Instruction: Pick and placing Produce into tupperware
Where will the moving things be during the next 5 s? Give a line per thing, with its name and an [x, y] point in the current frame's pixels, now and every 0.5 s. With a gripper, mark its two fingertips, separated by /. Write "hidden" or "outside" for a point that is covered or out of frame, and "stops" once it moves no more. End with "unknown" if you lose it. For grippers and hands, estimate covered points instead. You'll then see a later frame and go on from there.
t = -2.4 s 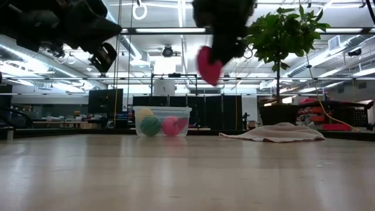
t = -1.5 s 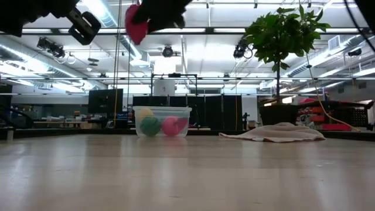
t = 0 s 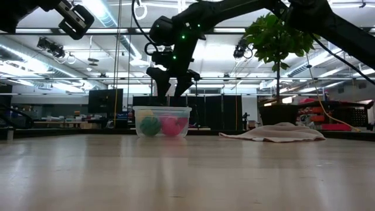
robot's right gripper: [160, 99]/[175, 97] [183, 76]/[193, 79] [253, 47]/[251, 65] outside outside outside outside outside outside outside outside

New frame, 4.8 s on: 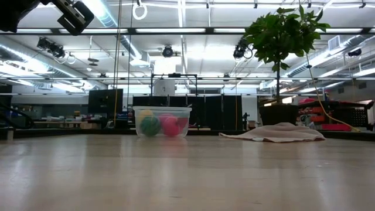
orange toy fruit: hidden [191, 50] [174, 51] [162, 74] [161, 93] [162, 101] [163, 108] [163, 111] stops
robot's right gripper: [190, 107]/[190, 107] [216, 78]/[244, 95] [157, 32]/[174, 40] [143, 77]/[160, 81] [159, 94]/[174, 97] [155, 96]/[174, 102] [151, 94]/[170, 99] [151, 71]/[165, 73] [149, 48]/[150, 48] [135, 35]/[135, 35] outside

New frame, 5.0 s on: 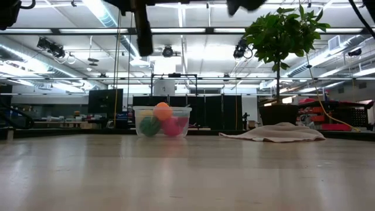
robot's left gripper: outside outside outside outside outside outside outside outside [130, 3]/[130, 2] stops
robot's right gripper: outside outside outside outside outside outside outside outside [291, 51]/[291, 51] [291, 57]/[291, 57] [292, 56]/[291, 57]

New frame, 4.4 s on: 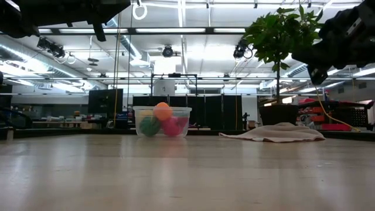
robot's left gripper: [130, 2]/[130, 2] [131, 3]/[130, 2] outside outside outside outside outside [100, 44]/[100, 44] [98, 55]/[98, 55] stops

